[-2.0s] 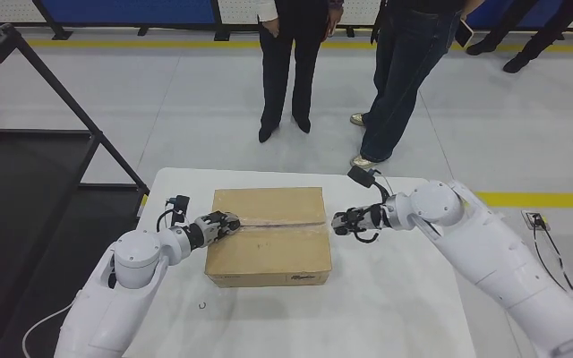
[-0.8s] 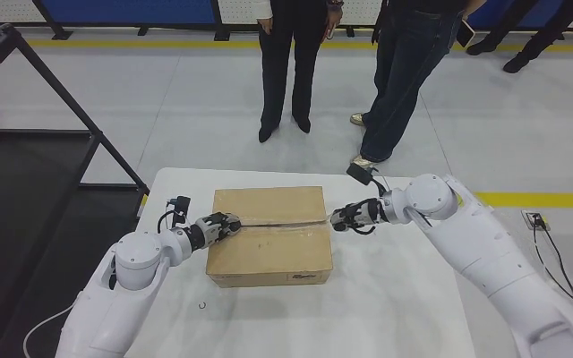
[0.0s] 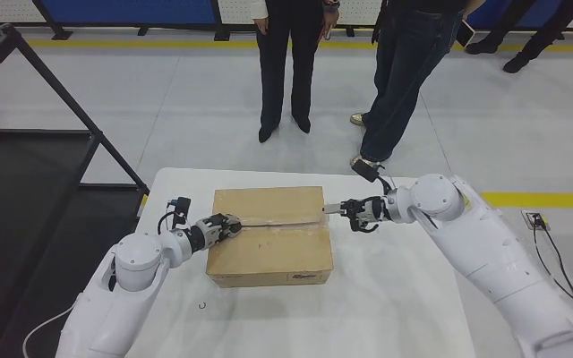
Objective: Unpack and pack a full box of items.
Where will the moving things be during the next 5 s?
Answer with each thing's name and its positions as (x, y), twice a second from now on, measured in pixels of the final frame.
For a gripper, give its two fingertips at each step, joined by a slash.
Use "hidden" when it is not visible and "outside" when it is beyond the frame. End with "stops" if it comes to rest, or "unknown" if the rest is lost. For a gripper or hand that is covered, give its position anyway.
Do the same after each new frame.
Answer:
robot's left gripper: (240, 218)/(240, 218) (239, 219)/(239, 219) (240, 219)/(240, 219) (239, 218)/(240, 218) (239, 218)/(240, 218) (239, 217)/(239, 217) (239, 216)/(239, 216) (239, 217)/(239, 216) (236, 218)/(236, 218) (223, 215)/(223, 214) (200, 213)/(200, 212)
robot's right gripper: (322, 209)/(353, 222) (327, 212)/(361, 226) (333, 216)/(368, 232) (332, 219)/(369, 237) (335, 205)/(370, 226) (301, 195)/(331, 208) (304, 216)/(304, 216) (304, 215)/(304, 215) (298, 216)/(298, 216) (287, 217)/(288, 217) (270, 220)/(271, 220)

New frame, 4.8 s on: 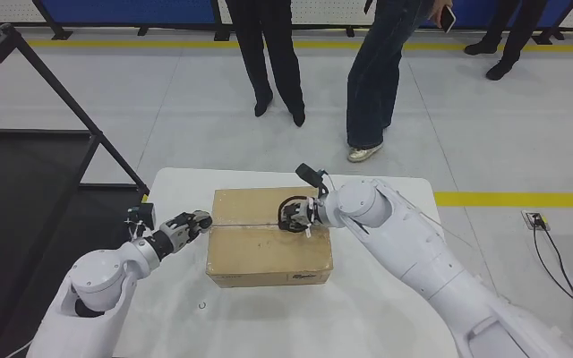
robot's left gripper: (209, 212)/(210, 212) (191, 216)/(191, 216) (177, 222)/(176, 221) (180, 229)/(176, 213) (178, 244)/(167, 204) stops
robot's right gripper: (277, 218)/(278, 219) (257, 222)/(257, 222) (237, 222)/(237, 222) (235, 223)/(235, 223) (247, 224)/(247, 224) (268, 224)/(268, 224) (306, 225)/(306, 226) (311, 218)/(311, 218) (317, 214)/(317, 215) (328, 216)/(328, 216) (329, 218)/(329, 218)

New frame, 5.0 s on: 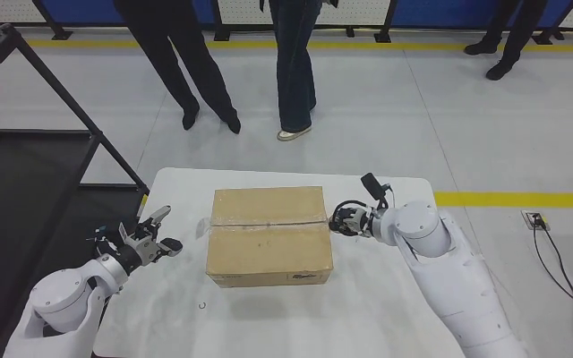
robot's left gripper: (178, 244)/(167, 204) (177, 242)/(164, 202) (194, 227)/(185, 197) (202, 217)/(202, 216) (208, 221)/(208, 221) (198, 221)/(198, 220) (210, 226)/(210, 226) (203, 226)/(202, 225) (186, 222)/(184, 216) (187, 241)/(171, 202) (192, 245)/(178, 205)
robot's right gripper: (329, 218)/(329, 218) (331, 216)/(331, 216) (341, 210)/(341, 210) (345, 213)/(346, 213) (349, 214)/(349, 214) (348, 215)/(348, 215) (350, 214)/(350, 214) (335, 215)/(335, 216) (332, 216)/(332, 216) (329, 218)/(329, 219) (335, 210)/(335, 210)

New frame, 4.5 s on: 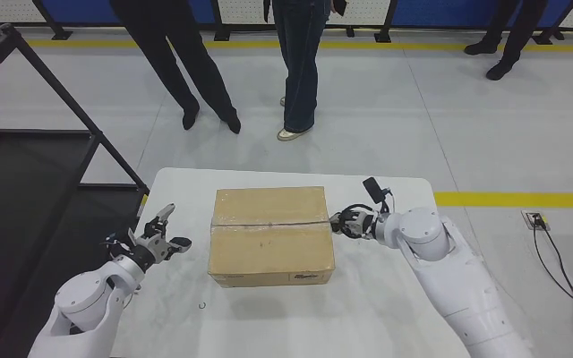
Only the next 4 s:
brown cardboard box: (272, 237) (275, 237) (279, 237) (282, 236) (289, 237) stops
clear tape strip: (272, 225) (275, 224) (279, 224) (282, 224) (288, 225) stops
robot's left gripper: (187, 241)/(171, 202) (192, 245)/(178, 205) (208, 238)/(197, 200) (220, 233)/(212, 195) (227, 236)/(222, 198) (228, 237)/(223, 200) (204, 228)/(189, 191) (199, 231)/(183, 194) (175, 230)/(174, 208)
robot's right gripper: (329, 218)/(329, 219) (335, 210)/(335, 210) (348, 213)/(348, 213) (354, 218)/(354, 218) (346, 233)/(347, 233) (346, 237)/(346, 238) (368, 221)/(368, 222) (366, 210)/(383, 240) (398, 203)/(401, 233)

